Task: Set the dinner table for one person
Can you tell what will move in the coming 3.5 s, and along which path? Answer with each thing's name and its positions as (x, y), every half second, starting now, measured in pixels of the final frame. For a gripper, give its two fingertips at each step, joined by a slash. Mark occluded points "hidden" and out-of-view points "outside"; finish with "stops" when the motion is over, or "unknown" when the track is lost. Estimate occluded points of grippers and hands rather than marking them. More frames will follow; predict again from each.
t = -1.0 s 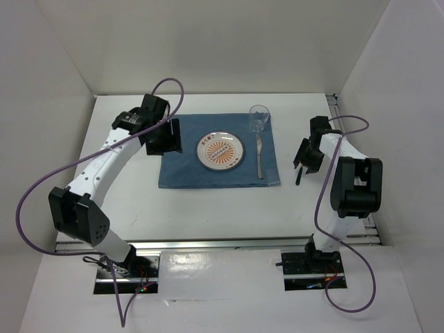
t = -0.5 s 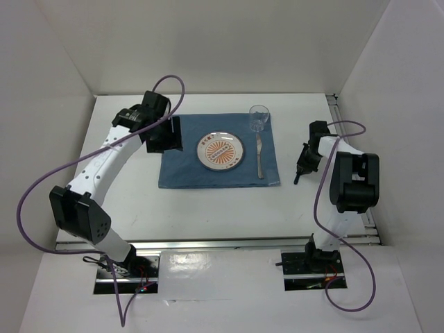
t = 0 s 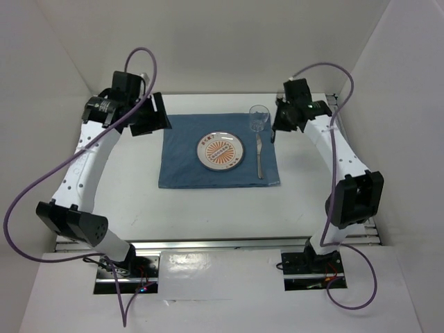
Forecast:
gold fork with dark green handle: (276, 118) (200, 125) (188, 137) (187, 148) stops
robot's left gripper: (153, 131)/(171, 126) (142, 131)/(160, 124) (136, 129)/(154, 121) stops
robot's right gripper: (274, 128)/(275, 128) (203, 133)/(204, 133) (186, 146)/(187, 146) (186, 156)/(187, 156) (183, 158)/(189, 159) (176, 154)/(190, 156) (207, 101)/(233, 105) (302, 134)/(329, 147)

